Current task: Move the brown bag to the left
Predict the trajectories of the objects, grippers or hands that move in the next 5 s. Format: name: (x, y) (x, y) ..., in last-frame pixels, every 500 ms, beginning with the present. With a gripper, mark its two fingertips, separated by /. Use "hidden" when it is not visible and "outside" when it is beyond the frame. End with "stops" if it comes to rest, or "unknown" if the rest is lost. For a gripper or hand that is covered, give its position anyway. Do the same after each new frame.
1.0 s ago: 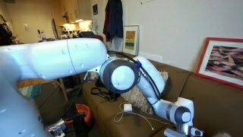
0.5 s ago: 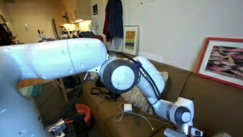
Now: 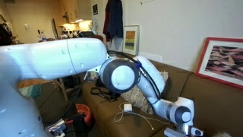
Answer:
gripper: outside outside outside outside outside outside (167, 132)/(164, 132) (164, 133)/(162, 133) (164, 135)/(161, 135) (164, 135)/(161, 135) outside/(158, 134)

